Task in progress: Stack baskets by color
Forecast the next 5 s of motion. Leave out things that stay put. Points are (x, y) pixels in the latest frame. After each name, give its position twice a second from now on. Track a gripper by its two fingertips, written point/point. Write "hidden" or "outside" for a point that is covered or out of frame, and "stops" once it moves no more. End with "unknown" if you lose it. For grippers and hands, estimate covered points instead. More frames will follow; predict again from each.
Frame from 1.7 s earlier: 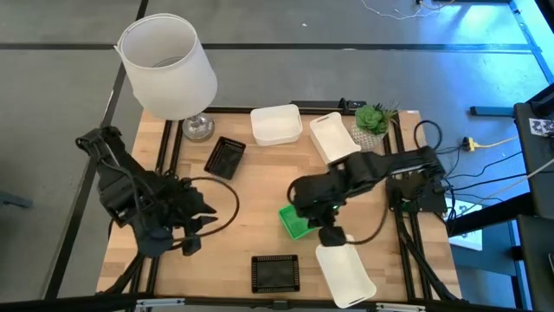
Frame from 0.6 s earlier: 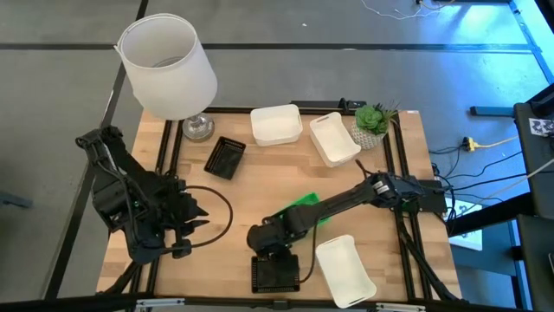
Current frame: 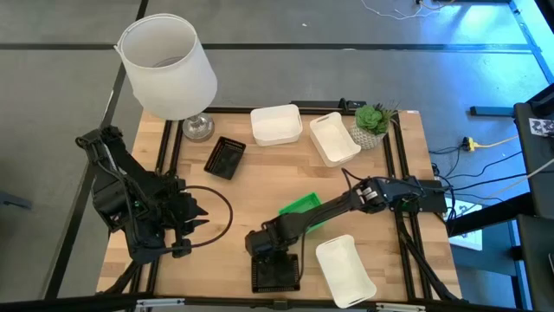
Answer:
black perforated basket: (275, 274) (267, 253) (257, 218) (250, 201) (251, 190) (252, 182) (252, 177) stops
robot's left gripper: (208, 215)/(209, 221) (208, 214)/(208, 220) (208, 219)/(208, 225) (215, 228)/(215, 234) (221, 219)/(222, 224) (230, 185)/(233, 189) (234, 169)/(237, 174) (235, 163)/(238, 167) (235, 163)/(238, 166) (236, 166)/(236, 166) (234, 164)/(234, 164)
robot's right gripper: (275, 260)/(273, 254) (266, 243)/(266, 243) (255, 202)/(255, 202) (252, 184)/(252, 184) (254, 173)/(254, 173) (258, 163)/(258, 163) (258, 161)/(258, 161) (258, 161)/(258, 161) (259, 163)/(259, 163) (257, 168)/(258, 166) (257, 176)/(257, 169)

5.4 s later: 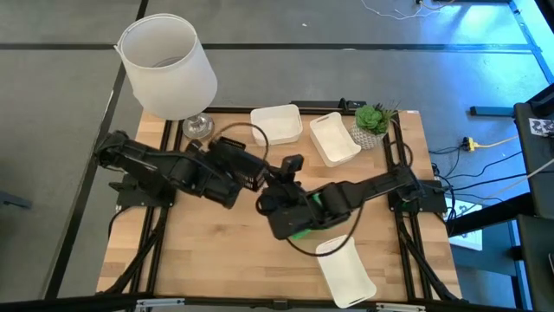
black perforated basket: (246, 169) (243, 160) (237, 151) (232, 149) (232, 154) (234, 163) (229, 162) (227, 164) stops
robot's left gripper: (226, 153)/(226, 153) (218, 149)/(218, 149) (202, 153)/(202, 153) (210, 148)/(210, 148) (207, 157)/(207, 157) (208, 166)/(209, 165) (204, 171)/(207, 169) (200, 167)/(203, 165) (212, 157)/(214, 157) (212, 164)/(215, 165) (211, 167)/(214, 169)
robot's right gripper: (265, 173)/(267, 166) (299, 148)/(303, 141) (325, 134)/(330, 126) (325, 136)/(330, 127) (325, 136)/(330, 127) (325, 136)/(330, 127) (325, 136)/(329, 127) (319, 145)/(322, 136) (284, 158)/(283, 153) (247, 159)/(247, 159) (230, 163)/(230, 163)

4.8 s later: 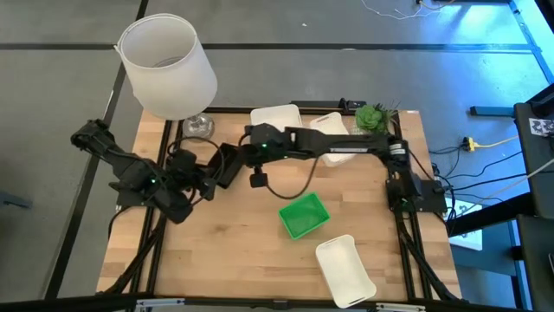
robot's right gripper: (235, 161)/(235, 161) (229, 169)/(229, 169) (228, 169)/(228, 169) (238, 170)/(237, 166) (288, 162)/(288, 162) (332, 171)/(332, 171) (361, 208)/(361, 208) (359, 223)/(358, 222) (353, 227)/(352, 226) (349, 232)/(349, 231) (349, 238)/(346, 232)

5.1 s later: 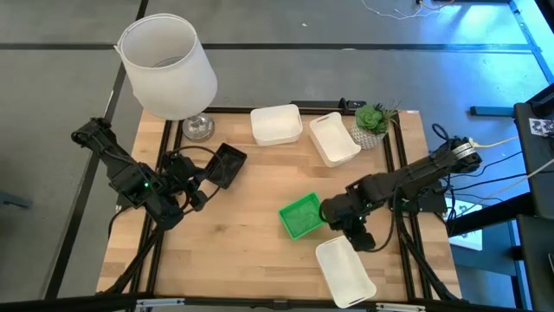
white plastic basket: (345, 270) (345, 270) (345, 270) (341, 268) (337, 266) (301, 186) (273, 122) (277, 123) (281, 124) (283, 122) (283, 111)
white plastic basket: (276, 125) (276, 125) (276, 125) (276, 125) (276, 125) (276, 125) (277, 125) (279, 127) (282, 129) stops
robot's left gripper: (207, 171)/(209, 173) (207, 171)/(209, 174) (207, 171)/(209, 174) (207, 171)/(209, 174) (207, 171)/(209, 174) (208, 169)/(210, 172) (208, 169)/(209, 172) (209, 153)/(211, 156) (209, 146)/(211, 148) stops
robot's right gripper: (349, 238)/(346, 232) (343, 239)/(340, 233) (342, 240)/(340, 234) (338, 241)/(338, 241) (339, 238)/(339, 238) (300, 170)/(300, 170) (301, 120)/(301, 120) (301, 117)/(301, 117) (302, 123)/(302, 123) (300, 128)/(300, 128) (303, 120)/(303, 120)

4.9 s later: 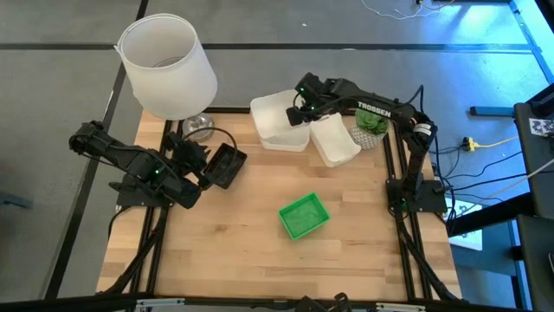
white plastic basket: (280, 113) (291, 105) (292, 107) (290, 117) (287, 121) (287, 123) (287, 127) (286, 130) (287, 129) (283, 135) (283, 135)
robot's right gripper: (303, 119)/(303, 119) (308, 123)/(308, 123) (310, 126)/(310, 126) (309, 132)/(309, 132) (307, 132)/(309, 133) (306, 136)/(306, 136) (307, 138)/(309, 138) (308, 139)/(310, 140) (308, 139)/(308, 139) (304, 139)/(309, 140) (311, 122)/(315, 122)

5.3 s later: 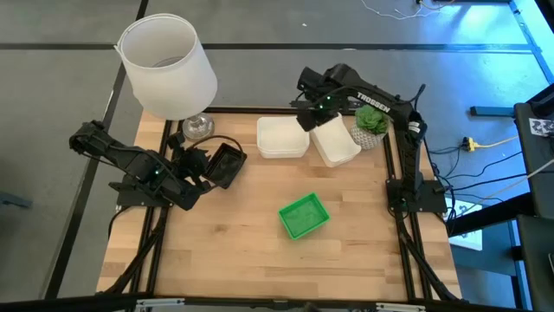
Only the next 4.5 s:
white plastic basket: (335, 140) (335, 140) (335, 140) (334, 140) (333, 139) (331, 136) (331, 126) (316, 110) (299, 119) (282, 128)
robot's right gripper: (318, 126)/(322, 124) (322, 142)/(325, 139) (320, 146)/(323, 143) (317, 144)/(321, 141) (316, 147)/(319, 145) (317, 147)/(317, 146) (321, 135)/(321, 135) (308, 122)/(308, 122) (298, 139)/(298, 139) (294, 141)/(294, 141)

